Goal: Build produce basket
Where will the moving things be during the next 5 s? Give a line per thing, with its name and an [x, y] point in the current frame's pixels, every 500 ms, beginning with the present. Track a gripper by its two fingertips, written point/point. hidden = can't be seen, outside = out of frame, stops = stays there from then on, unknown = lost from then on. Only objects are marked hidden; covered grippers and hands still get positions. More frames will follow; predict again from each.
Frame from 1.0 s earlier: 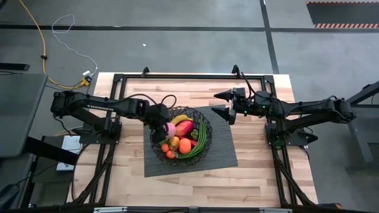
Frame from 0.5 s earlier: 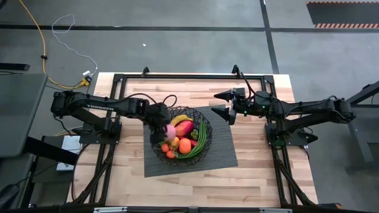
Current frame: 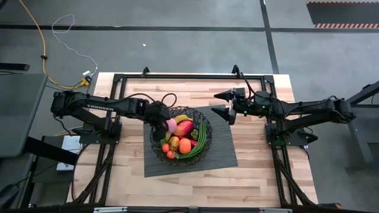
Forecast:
robot's left gripper: [166, 120]/[168, 130] [166, 121]/[168, 131] [167, 123]/[169, 136] [173, 98]/[173, 114] [167, 93]/[165, 110] [168, 90]/[167, 106] [170, 99]/[169, 113] [169, 107]/[168, 115] [153, 111]/[153, 111] [146, 113]/[146, 113] [146, 115]/[146, 115]

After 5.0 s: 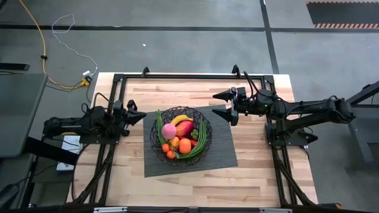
robot's left gripper: [146, 115]/[146, 115] [148, 119]/[148, 119] [148, 122]/[148, 122] stops
robot's right gripper: [212, 109]/[212, 97] [212, 110]/[212, 97] [212, 110]/[212, 97] [223, 108]/[223, 103] [239, 118]/[239, 118] [237, 125]/[237, 125] [237, 126]/[237, 126] [237, 126]/[237, 126] [238, 119]/[238, 119] stops

